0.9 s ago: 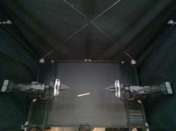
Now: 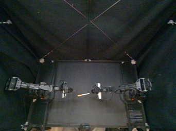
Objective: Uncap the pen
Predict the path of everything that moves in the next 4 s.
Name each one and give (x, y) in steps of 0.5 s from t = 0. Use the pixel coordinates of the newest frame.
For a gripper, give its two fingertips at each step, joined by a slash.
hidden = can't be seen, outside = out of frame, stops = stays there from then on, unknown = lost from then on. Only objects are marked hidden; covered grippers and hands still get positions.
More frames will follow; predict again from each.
white pen body: (85, 94) (85, 94) (85, 94) (85, 92) (85, 90) (85, 88) (85, 87) (88, 87) (92, 87)
orange pen cap: (80, 95) (80, 95) (80, 95) (80, 93) (80, 90) (79, 88) (79, 87) (79, 87) (77, 86)
left gripper: (75, 91)/(75, 91) (75, 89)/(75, 92) (74, 88)/(74, 93) (76, 87)/(76, 92) (78, 86)/(77, 91) (79, 86)/(79, 90) (79, 86)/(79, 88) (78, 86)/(78, 87) (76, 86)/(76, 87)
right gripper: (91, 91)/(91, 93) (89, 92)/(89, 94) (86, 93)/(86, 96) (87, 91)/(87, 93) (88, 89)/(88, 91) (88, 87)/(88, 89) (88, 87)/(88, 88) (91, 87)/(91, 88) (94, 87)/(94, 88)

